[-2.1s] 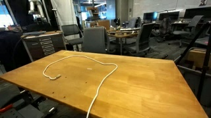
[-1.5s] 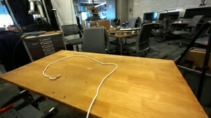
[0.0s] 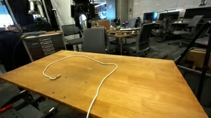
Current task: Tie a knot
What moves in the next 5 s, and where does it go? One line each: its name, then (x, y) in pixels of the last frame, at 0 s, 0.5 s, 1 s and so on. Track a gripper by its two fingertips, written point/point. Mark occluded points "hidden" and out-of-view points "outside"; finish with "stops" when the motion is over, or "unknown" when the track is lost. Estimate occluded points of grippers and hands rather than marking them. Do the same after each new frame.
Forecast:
gripper: (90, 28)/(79, 27) (91, 36)/(84, 32) (93, 42)/(87, 38) (90, 55)/(85, 52) (91, 57)/(85, 56) (95, 60)/(88, 59) (96, 56)/(86, 58) (94, 54)/(84, 56) (103, 66)/(92, 64) (102, 67)/(95, 63) (114, 67)/(107, 63)

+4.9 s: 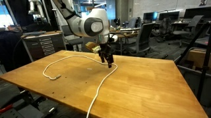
white cable: (85, 74) (85, 74) (85, 74) (85, 74) (85, 74) (85, 74) (85, 74) (85, 74) (82, 69) (79, 64) (80, 67)
gripper: (110, 67)/(103, 63) (115, 69)/(107, 64) (122, 71)/(110, 70) (121, 70)/(107, 70) (117, 79)/(103, 78) (112, 80)/(99, 78) (109, 79)/(105, 77) (108, 76)/(108, 76) (103, 62)/(102, 61) (93, 53)/(92, 53) (96, 61)/(95, 61)

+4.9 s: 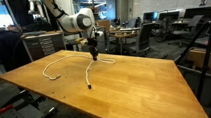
gripper: (96, 61)/(95, 60) (99, 65)/(96, 64) (107, 70)/(96, 71) (104, 72)/(93, 77) (95, 80)/(84, 86) (93, 82)/(79, 83) (90, 82)/(74, 85) (85, 84)/(65, 88) (86, 82)/(66, 87) (88, 80)/(71, 83) (85, 83)/(69, 86)

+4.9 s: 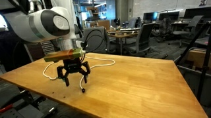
white cable: (79, 68) (79, 68) (79, 68) (78, 67) (75, 67) stops
gripper: (86, 82)/(69, 85) (85, 86)/(78, 87) (82, 87)/(80, 87) (72, 80)/(70, 80) (55, 82)/(54, 82) (59, 81)/(51, 82) (60, 76)/(42, 81) (62, 75)/(45, 82) (67, 66)/(55, 74) (65, 69)/(53, 77) (56, 66)/(43, 73)

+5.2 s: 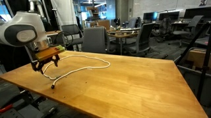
white cable: (73, 67) (73, 67) (73, 67) (75, 67) (76, 66) (79, 66) (84, 69) (87, 74) (88, 76) stops
gripper: (56, 66)/(43, 73) (55, 73)/(41, 79) (53, 76)/(44, 80) (51, 77)/(48, 78) (52, 73)/(51, 74) (68, 66)/(66, 67) (96, 74)/(94, 75) (109, 91)/(106, 91) (109, 92)/(98, 91) (87, 81)/(71, 84) (65, 77)/(48, 80)

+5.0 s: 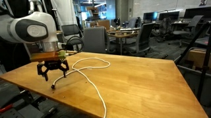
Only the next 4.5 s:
gripper: (65, 77)/(48, 80) (62, 79)/(47, 80) (65, 81)/(58, 82) (61, 79)/(61, 79) (69, 58)/(69, 58) (89, 45)/(87, 46) (86, 51)/(78, 55) (71, 65)/(55, 67) (68, 68)/(51, 69) (60, 68)/(41, 69)

